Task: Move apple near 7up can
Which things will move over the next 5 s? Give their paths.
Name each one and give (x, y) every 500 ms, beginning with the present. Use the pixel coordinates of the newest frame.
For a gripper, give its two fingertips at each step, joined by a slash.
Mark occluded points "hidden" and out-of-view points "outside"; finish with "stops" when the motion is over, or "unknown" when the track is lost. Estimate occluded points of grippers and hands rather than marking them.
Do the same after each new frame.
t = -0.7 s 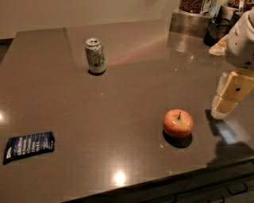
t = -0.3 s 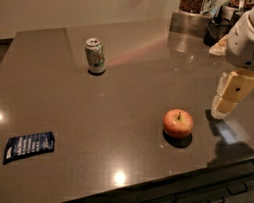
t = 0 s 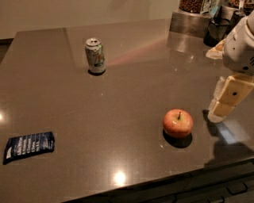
red apple: (178, 124) (178, 124) (178, 124) (178, 124) (178, 124) (174, 118) (164, 102) (151, 83) (136, 72) (125, 68) (117, 70)
robot gripper: (213, 120)/(207, 56) (201, 132)/(193, 67) (192, 144)/(185, 80) (188, 153)/(180, 90) (182, 148)/(175, 101) (172, 135)/(167, 105) (160, 117)/(158, 90) (145, 95)/(146, 74) (130, 81)/(132, 63) (118, 76)/(122, 60) (110, 77)/(114, 61)

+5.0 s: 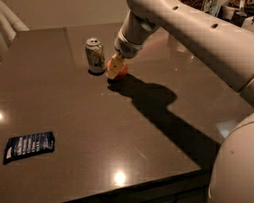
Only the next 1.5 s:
robot gripper: (110, 77)/(114, 61) (107, 78)/(111, 62) (105, 80)/(110, 61) (104, 82)/(110, 61)

